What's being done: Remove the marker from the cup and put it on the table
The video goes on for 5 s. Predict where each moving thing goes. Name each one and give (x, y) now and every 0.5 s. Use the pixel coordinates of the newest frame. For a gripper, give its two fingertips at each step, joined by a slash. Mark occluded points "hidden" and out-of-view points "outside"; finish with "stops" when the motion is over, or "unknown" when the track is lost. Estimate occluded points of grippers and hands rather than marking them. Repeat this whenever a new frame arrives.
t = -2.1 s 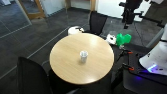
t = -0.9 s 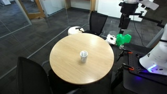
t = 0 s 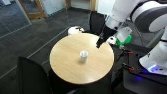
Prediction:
gripper: (103, 42)/(97, 47) (98, 44)/(91, 49) (95, 46)/(89, 50) (95, 46)/(88, 49) (92, 47)/(86, 51) (89, 49)/(83, 53) (87, 50)/(82, 53) (85, 50)/(81, 52) stops

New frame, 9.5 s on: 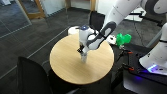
white marker with black cap: (83, 56) (83, 53) (83, 51) (83, 47) (85, 42) (86, 39) (86, 40) (87, 40) (88, 42) (88, 45) (88, 47)
gripper: (83, 52)/(82, 53) (83, 52)/(82, 53) (83, 50)/(82, 50) (84, 43)/(82, 44) (85, 36)/(84, 37) (88, 35)/(86, 35) (88, 36)/(87, 36) (89, 37)/(87, 37) (88, 38)/(86, 38) (87, 40)/(86, 40) (89, 43)/(88, 43)

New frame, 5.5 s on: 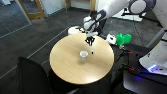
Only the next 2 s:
white marker with black cap: (92, 50) (90, 49) (90, 49) (93, 48) (94, 47)
gripper: (91, 45)/(90, 46) (92, 44)/(87, 45) (90, 37)/(84, 39) (90, 35)/(84, 37) (90, 36)/(84, 37)

